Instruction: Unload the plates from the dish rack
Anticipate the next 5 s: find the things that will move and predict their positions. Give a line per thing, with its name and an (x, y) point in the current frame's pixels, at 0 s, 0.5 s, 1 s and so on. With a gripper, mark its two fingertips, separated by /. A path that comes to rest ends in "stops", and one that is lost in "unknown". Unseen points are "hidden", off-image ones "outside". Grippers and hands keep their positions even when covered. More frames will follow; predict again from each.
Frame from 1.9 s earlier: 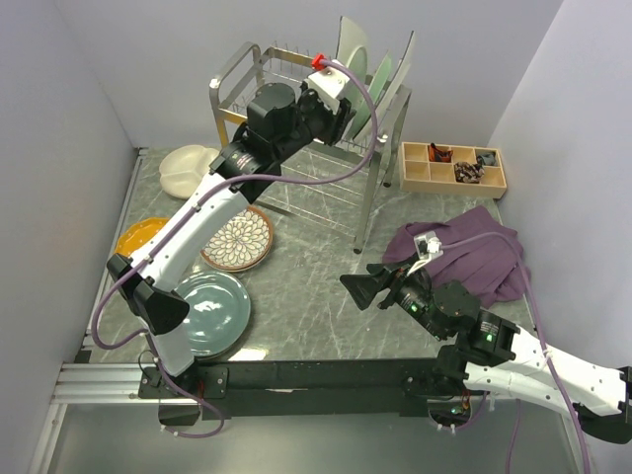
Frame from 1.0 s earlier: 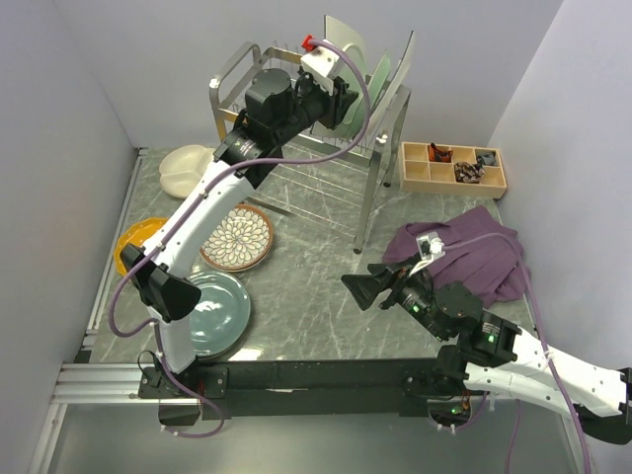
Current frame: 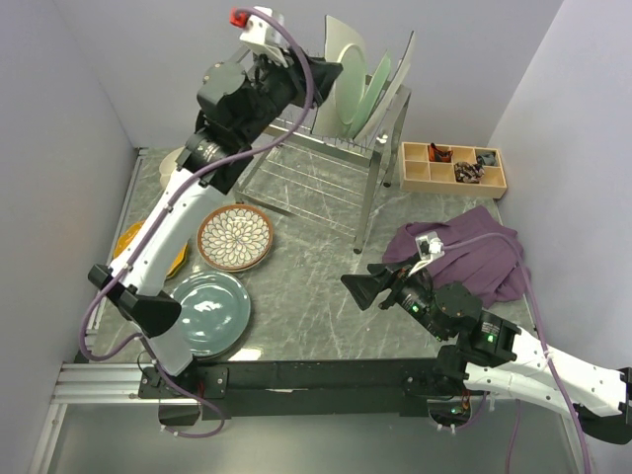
white square plate with dark rim: (339, 77) (339, 77) (339, 77) (344, 77) (348, 78) (351, 79) (355, 81) (361, 83) stops
robot's left gripper: (324, 61)/(339, 65) (316, 68)/(337, 69) (329, 75)/(346, 78) (345, 78)/(349, 80) (351, 81)/(355, 82) (353, 82)/(357, 83) (359, 84)/(363, 86) stops

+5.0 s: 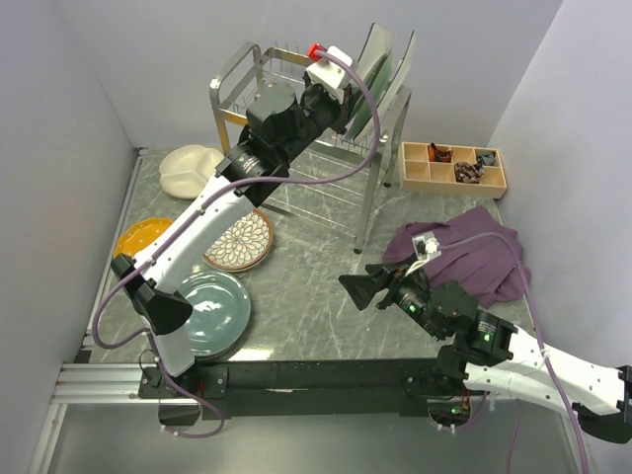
white square plate with dark rim: (360, 80) (362, 80) (364, 80) (364, 77) (364, 72) (364, 69) (366, 67) (371, 56) (373, 62) (371, 69) (348, 93)
robot's left gripper: (361, 86)/(365, 88) (363, 86)/(367, 89) (366, 88)/(370, 91) (362, 84)/(366, 87) (362, 77)/(366, 80) (363, 76)/(366, 78) (363, 75)/(367, 77) (366, 65)/(370, 68) (365, 78)/(368, 81) (361, 90)/(364, 94) (344, 104)/(347, 108)

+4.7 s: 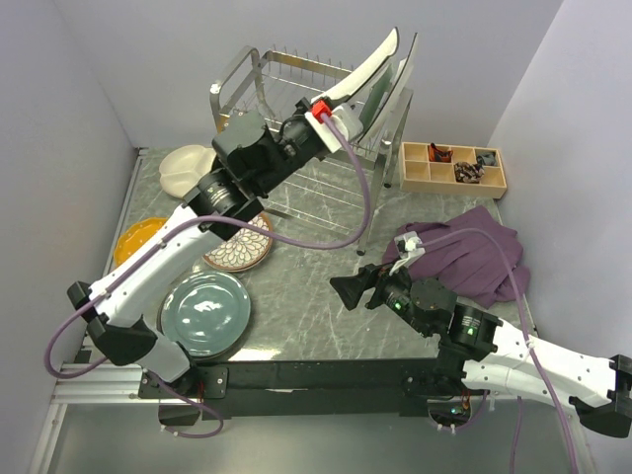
white square plate with dark rim: (359, 76) (338, 108) (315, 148) (296, 199) (304, 248) (320, 291) (327, 313) (327, 313) (328, 310) (328, 304) (327, 303)
robot's left gripper: (350, 98)/(353, 103) (347, 129)/(349, 133) (322, 177)/(325, 181) (305, 222)/(308, 225) (317, 272)/(319, 275) (334, 316)/(335, 319) (336, 329)/(336, 332) (336, 333)/(337, 336) (337, 334)/(338, 340) (336, 323)/(340, 338) (335, 328)/(344, 348)
robot's right gripper: (332, 278)/(359, 269) (335, 277)/(361, 268) (349, 274)/(373, 267) (377, 274)/(395, 271) (403, 270)/(419, 271) (410, 269)/(426, 270) (421, 271)/(435, 271) (375, 286)/(401, 288) (364, 296)/(390, 298) stops

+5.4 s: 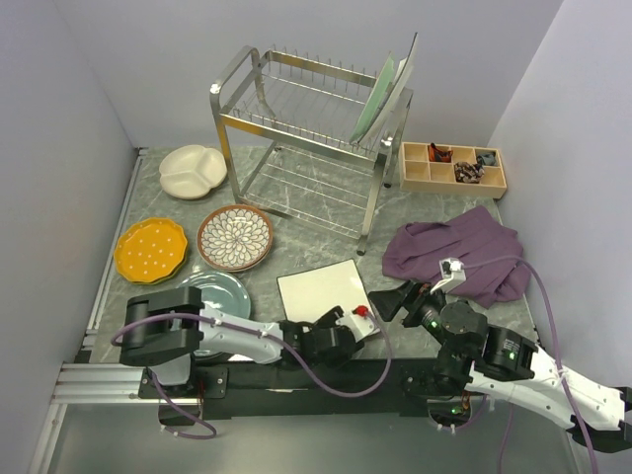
white square plate with dark rim: (327, 302) (316, 287) (311, 277) (311, 273) stops
robot's left gripper: (331, 326)/(342, 344) (316, 310)/(332, 325) (319, 298)/(335, 310) (327, 287)/(343, 298) (330, 276)/(347, 285) (337, 273)/(353, 282) (317, 272)/(346, 289) (324, 173)/(348, 186) (349, 91)/(367, 100) (357, 92)/(371, 100) (365, 102)/(376, 110)
robot's right gripper: (370, 293)/(395, 294) (369, 294)/(394, 295) (368, 294)/(393, 295) (371, 292)/(396, 294) (371, 294)/(395, 295) (371, 294)/(395, 295) (369, 290)/(393, 291) (364, 291)/(389, 290) (349, 302)/(374, 299) stops

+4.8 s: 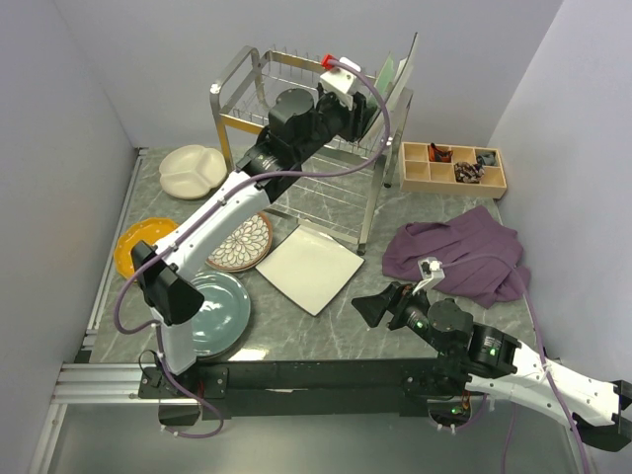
mint green round plate with flower: (373, 98) (373, 98) (377, 96) (376, 96) (379, 93) (374, 82) (366, 69) (358, 55) (332, 57) (320, 145) (320, 220)
robot's left gripper: (363, 98)/(376, 108) (370, 104)/(376, 109) (379, 108)/(379, 108) (378, 107)/(379, 107) (379, 107)/(379, 108) (380, 102)/(381, 103) (376, 100)/(377, 100) (354, 83)/(354, 84) (331, 93)/(331, 93) (324, 185)/(324, 185) (326, 252)/(326, 252)
robot's right gripper: (353, 300)/(376, 297) (353, 300)/(376, 297) (354, 298)/(377, 296) (352, 297)/(376, 294) (348, 296)/(371, 293) (347, 295)/(370, 292) (346, 296)/(369, 293) (343, 297)/(367, 293) (345, 294)/(368, 290) (368, 275)/(388, 274) (404, 243)/(417, 248)

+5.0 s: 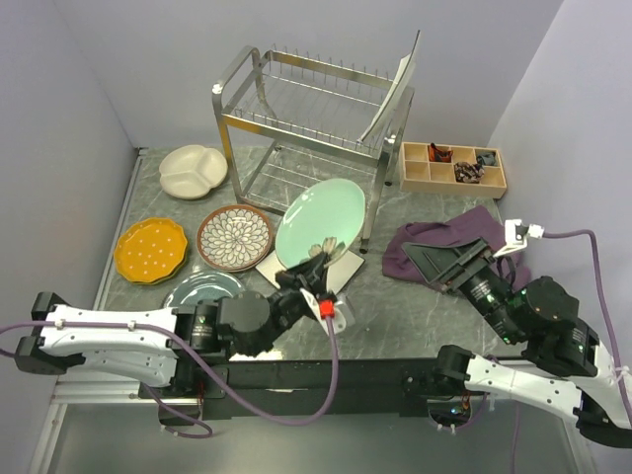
mint green round plate with flower: (320, 225) (336, 251) (346, 270) (350, 276) (359, 281) (364, 289) (364, 297) (365, 302) (364, 308) (397, 286) (416, 311)
robot's left gripper: (327, 255)/(327, 256) (343, 289)/(343, 289) (353, 303)/(353, 303) (356, 305)/(361, 318) (361, 303)/(376, 338) (311, 242)/(332, 256) (325, 274)/(339, 282) (334, 292)/(334, 292) (334, 298)/(334, 298) (372, 278)/(372, 278) (389, 304)/(389, 304)
robot's right gripper: (402, 242)/(415, 247) (369, 250)/(389, 256) (366, 273)/(368, 274) (369, 279)/(372, 281) (376, 282)/(379, 284) (387, 288)/(390, 288) (382, 296)/(384, 295) (386, 294)/(391, 293) (428, 267)/(440, 276) (447, 264)/(456, 270) (442, 266)/(452, 272)

